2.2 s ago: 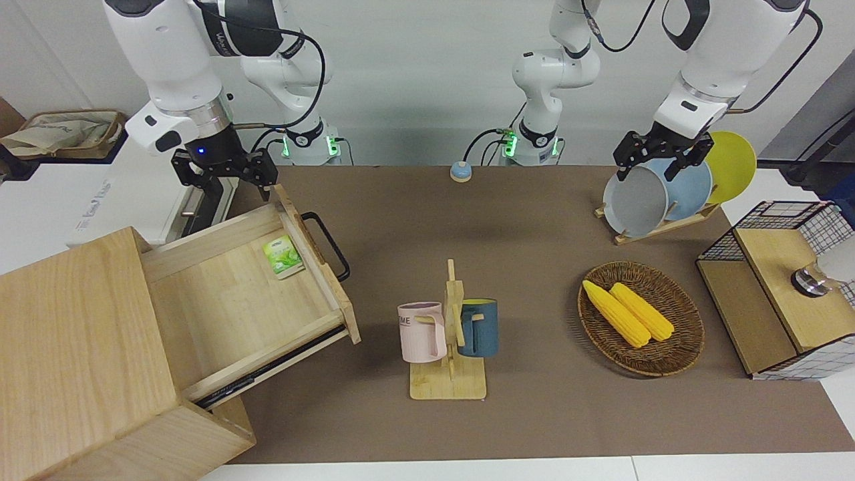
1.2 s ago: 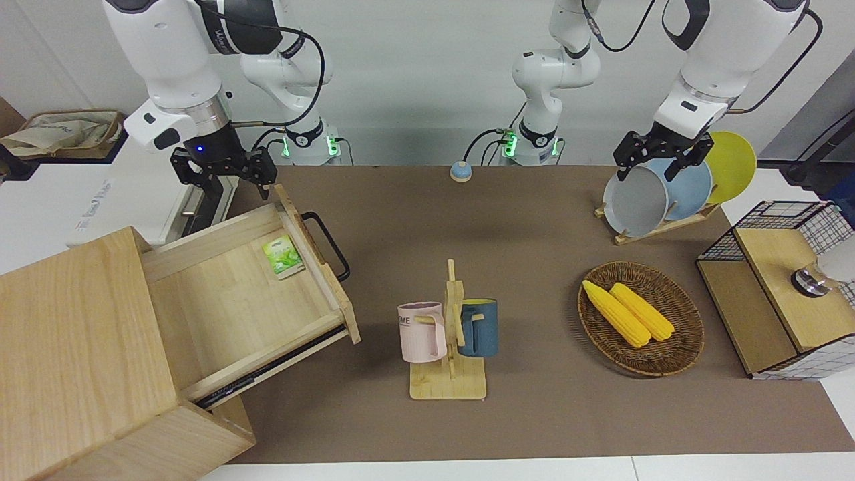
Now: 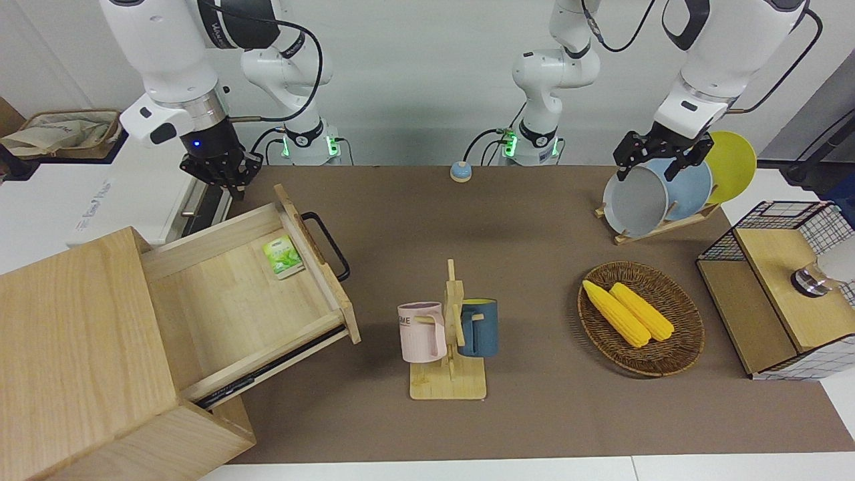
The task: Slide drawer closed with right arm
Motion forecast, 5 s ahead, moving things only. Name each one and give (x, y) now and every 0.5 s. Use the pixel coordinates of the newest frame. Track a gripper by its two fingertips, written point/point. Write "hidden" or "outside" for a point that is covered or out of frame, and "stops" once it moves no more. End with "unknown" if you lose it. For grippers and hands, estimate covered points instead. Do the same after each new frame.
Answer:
robot's right gripper: (238, 194)/(238, 194) (235, 182)/(235, 182) (278, 175)/(279, 175) (339, 161)/(340, 162) (380, 161)/(380, 161) (372, 181)/(373, 181) (380, 203)/(380, 203) (386, 221)/(386, 221) (379, 231)/(380, 232) (368, 245)/(369, 245) (352, 257)/(353, 258)

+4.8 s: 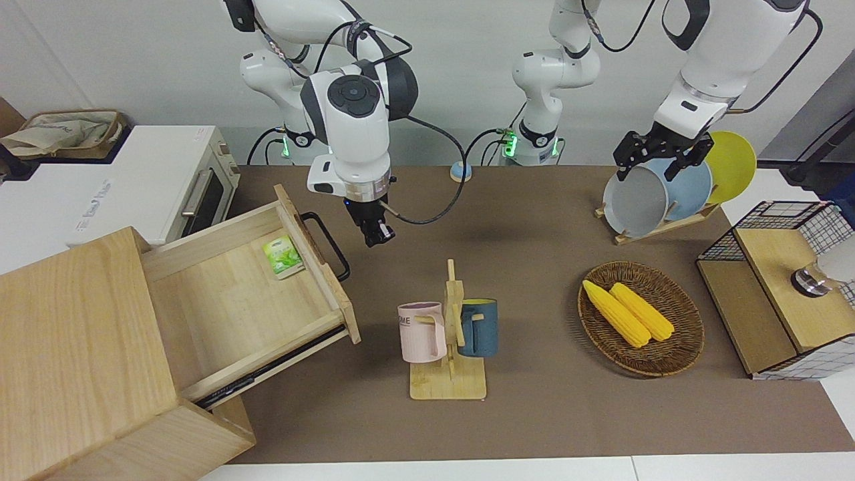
wooden drawer with black handle: (243, 297) (242, 297) (219, 309) (201, 318) (173, 332) (151, 342) (133, 351) (114, 362) stops
small green packet: (283, 257) (282, 257) (256, 269) (236, 278) (206, 290) (182, 301) (170, 307) hidden hidden hidden hidden
robot's right gripper: (359, 252)/(360, 252) (344, 262)/(344, 262) (323, 276)/(323, 276) (294, 285)/(294, 285) (265, 295)/(265, 295) (251, 305)/(251, 306) (232, 310)/(232, 310) (222, 314)/(222, 314) (222, 315)/(222, 315) (223, 315)/(223, 315) (229, 313)/(229, 313)

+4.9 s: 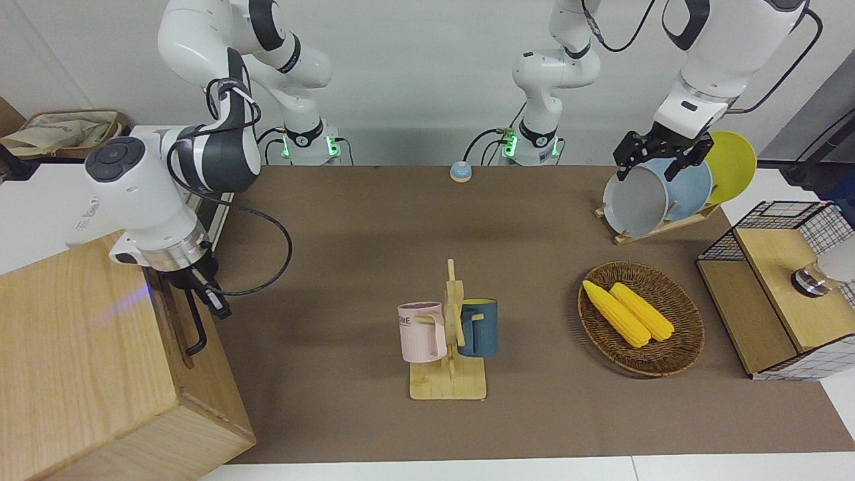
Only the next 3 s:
robot's right gripper: (226, 315)/(226, 315) (263, 287)/(263, 287) (278, 252)/(278, 252) (260, 230)/(260, 230) (244, 221)/(244, 221) (241, 220)/(241, 220) (240, 215)/(258, 215)

